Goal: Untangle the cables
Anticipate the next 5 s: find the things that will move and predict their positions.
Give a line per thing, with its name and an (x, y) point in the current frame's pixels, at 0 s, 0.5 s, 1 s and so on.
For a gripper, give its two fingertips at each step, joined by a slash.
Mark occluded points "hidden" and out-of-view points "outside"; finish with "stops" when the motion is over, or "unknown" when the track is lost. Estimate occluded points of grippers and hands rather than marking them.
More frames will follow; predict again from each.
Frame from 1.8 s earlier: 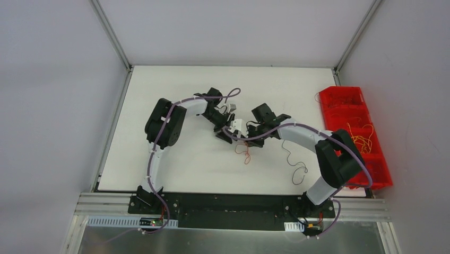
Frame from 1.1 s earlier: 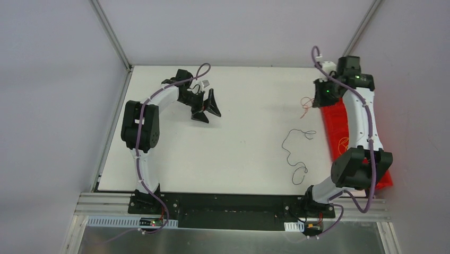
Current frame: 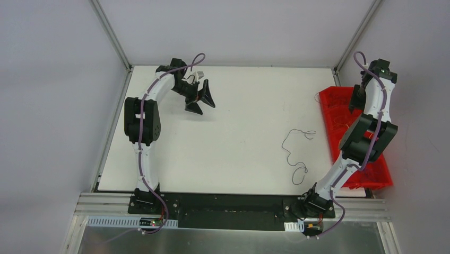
robot's left gripper: (203, 113)/(216, 106) (202, 114)/(215, 108) (200, 116)/(213, 111) (198, 117)/(211, 113) (198, 118)/(211, 114) (198, 117)/(211, 113) (198, 117)/(211, 113) (198, 117)/(211, 113) (197, 117)/(210, 114) (197, 117)/(210, 114) (209, 121)/(221, 120)
robot's right gripper: (353, 114)/(361, 116) (346, 120)/(351, 121) (345, 120)/(351, 122) (346, 123)/(349, 123) (354, 126)/(354, 126) (355, 140)/(355, 140) (348, 147)/(348, 147) (348, 147)/(348, 147) (342, 140)/(351, 141) (334, 126)/(349, 129) (293, 145)/(307, 144)

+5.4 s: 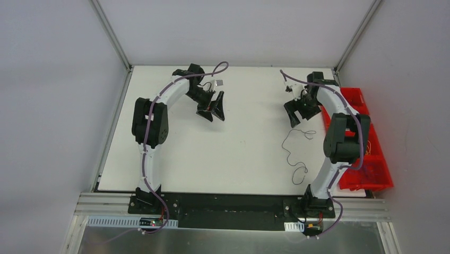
thin dark cable: (297, 154) (295, 152) (272, 123) (262, 147) (262, 150) (263, 151) (268, 141) (270, 137) (270, 137) (268, 137) (262, 138)
robot's left gripper: (213, 120)/(224, 119) (199, 121)/(212, 120) (190, 118)/(203, 115) (193, 121)/(205, 116) (198, 124)/(211, 121) (203, 131)/(216, 128) (206, 130)/(218, 127) (234, 120)/(244, 111) (257, 127)/(265, 116) (253, 130)/(254, 130) (248, 134)/(248, 134)
robot's right gripper: (293, 127)/(306, 119) (289, 129)/(289, 129) (277, 108)/(277, 108) (268, 128)/(270, 127) (256, 147)/(269, 142) (261, 153)/(266, 149) (266, 134)/(266, 134) (267, 132)/(267, 132) (268, 131)/(268, 131) (272, 128)/(273, 126) (264, 137)/(273, 126)

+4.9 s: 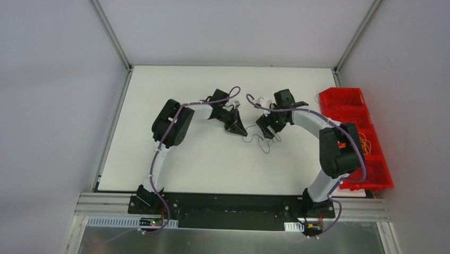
thin dark cable: (262, 138) (262, 140) (262, 139) (262, 127) (260, 117) (257, 107) (259, 107) (257, 110) (257, 109) (256, 105) (252, 98)
robot's left gripper: (248, 134)/(248, 134) (247, 134)/(247, 134) (247, 132)/(247, 132) (243, 131)/(243, 130) (255, 125)/(255, 125) (261, 117)/(263, 113) (221, 93)/(229, 90) (245, 89)/(251, 99) (258, 96)/(264, 103) (256, 96)/(266, 103) (259, 98)/(259, 99)
robot's right gripper: (265, 136)/(275, 126) (256, 139)/(264, 132) (254, 142)/(259, 135) (259, 127)/(259, 127) (249, 106)/(249, 106) (249, 92)/(249, 92) (260, 94)/(260, 94) (254, 97)/(254, 97) (251, 90)/(251, 90) (255, 86)/(255, 86) (253, 87)/(256, 88)

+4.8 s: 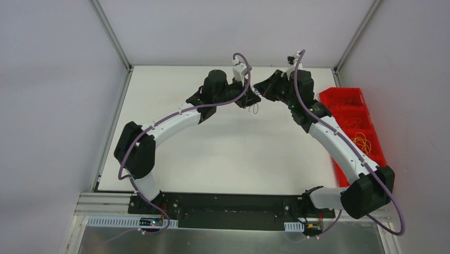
thin dark cable: (254, 102) (250, 92) (253, 91) (253, 93) (254, 94) (273, 103) hidden hidden hidden hidden hidden
robot's left gripper: (260, 98)/(261, 99) (256, 92)/(256, 92) (262, 93)/(262, 93) (264, 95)/(264, 95) (266, 97)/(266, 97) (261, 95)/(263, 104) (236, 100)/(243, 112) (235, 104)/(242, 115) (234, 103)/(241, 114) (230, 98)/(239, 108) (194, 75)/(212, 80)
robot's right gripper: (255, 86)/(255, 86) (254, 89)/(268, 92) (251, 91)/(262, 88) (257, 82)/(260, 82) (255, 83)/(260, 83) (268, 85)/(268, 85) (328, 124)/(328, 124) (360, 159)/(360, 159) (362, 164)/(365, 164) (354, 151)/(377, 147) (308, 90)/(327, 90)

